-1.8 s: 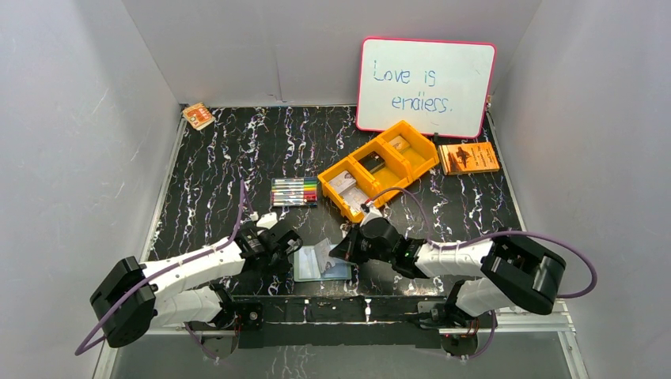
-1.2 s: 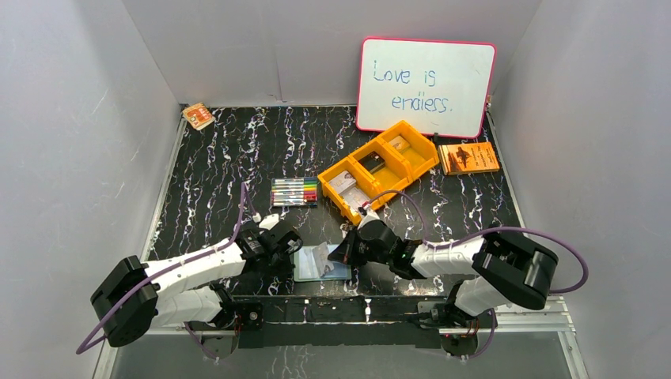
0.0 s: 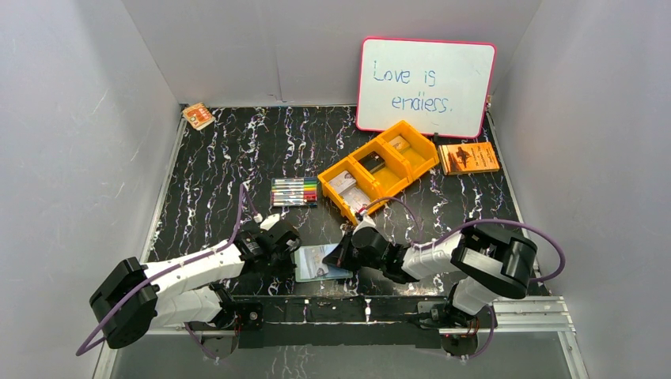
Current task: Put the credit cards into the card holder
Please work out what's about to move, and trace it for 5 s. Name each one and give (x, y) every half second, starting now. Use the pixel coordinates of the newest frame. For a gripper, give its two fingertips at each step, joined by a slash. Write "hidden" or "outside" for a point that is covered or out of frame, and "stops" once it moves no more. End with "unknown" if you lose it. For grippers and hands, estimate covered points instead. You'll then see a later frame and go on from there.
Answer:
silver credit card: (320, 262) (319, 262) (318, 262) (318, 263) (317, 263) (316, 263) (314, 262) (306, 259) stops
robot's left gripper: (291, 271)/(294, 270) (294, 271)/(297, 270) (295, 271)/(297, 270) (295, 271)/(297, 270) (286, 271)/(290, 270) (277, 266)/(293, 260) (275, 266)/(292, 260) (272, 258)/(290, 252) stops
robot's right gripper: (324, 260)/(324, 260) (323, 260)/(323, 260) (320, 261)/(321, 261) (319, 258)/(329, 260) (332, 246)/(347, 247) (354, 267)/(376, 267) (335, 265)/(353, 266) (347, 223)/(366, 228) (357, 185)/(370, 194) (346, 175)/(359, 188) (342, 180)/(354, 192)

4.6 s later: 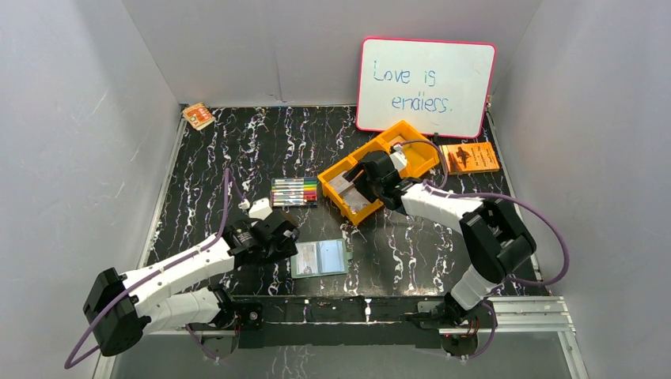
yellow three-compartment bin: (379, 171) (378, 170) (377, 169) (380, 171) (383, 173) (385, 175) (385, 175) (386, 177) (389, 183) (386, 187) (388, 189)
silver credit card: (355, 198) (355, 197) (354, 196) (360, 199) (365, 203) (368, 205) (368, 205) (372, 208) (381, 216) (390, 223) (389, 225)
robot's left gripper: (273, 256)/(292, 249) (273, 256)/(292, 249) (272, 256)/(292, 250) (272, 256)/(291, 250) (273, 255)/(292, 249) (281, 245)/(300, 238) (318, 178)/(337, 173) (335, 189)/(345, 188) (350, 213)/(353, 212) (359, 228)/(362, 228) (356, 228)/(359, 228)
robot's right gripper: (346, 175)/(359, 188) (342, 180)/(353, 192) (340, 181)/(351, 193) (341, 182)/(349, 192) (360, 194)/(370, 203) (366, 185)/(383, 192) (380, 195)/(398, 200) (389, 197)/(409, 201) (395, 200)/(415, 205) (385, 218)/(404, 223) (379, 224)/(396, 229)

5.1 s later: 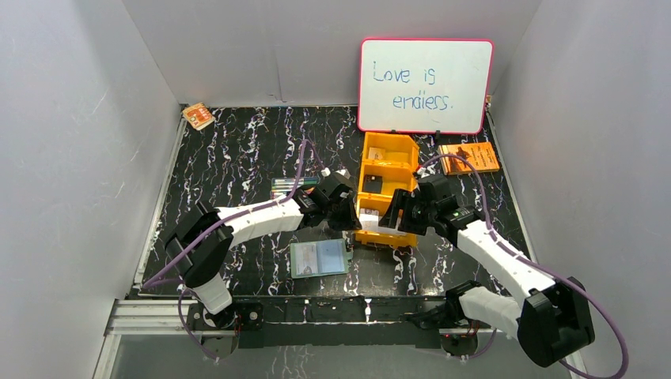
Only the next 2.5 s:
silver credit card: (389, 225) (384, 226) (381, 226) (379, 225) stops
robot's right gripper: (380, 223)/(398, 227) (376, 225)/(391, 231) (375, 222)/(389, 230) (371, 223)/(383, 230) stops

